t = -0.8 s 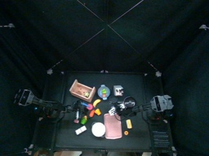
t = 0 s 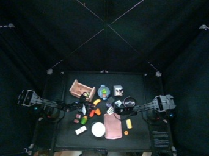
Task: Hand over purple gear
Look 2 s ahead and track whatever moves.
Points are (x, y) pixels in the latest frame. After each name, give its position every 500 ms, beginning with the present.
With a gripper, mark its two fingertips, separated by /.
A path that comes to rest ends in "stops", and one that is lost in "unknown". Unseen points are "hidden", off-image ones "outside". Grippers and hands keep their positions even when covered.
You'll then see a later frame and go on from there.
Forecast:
left gripper: (95, 109)/(94, 104) (99, 109)/(98, 104) (103, 109)/(103, 105) (105, 109)/(106, 105) (106, 108)/(106, 106)
right gripper: (108, 106)/(110, 105) (107, 107)/(109, 106) (106, 108)/(108, 107) stops

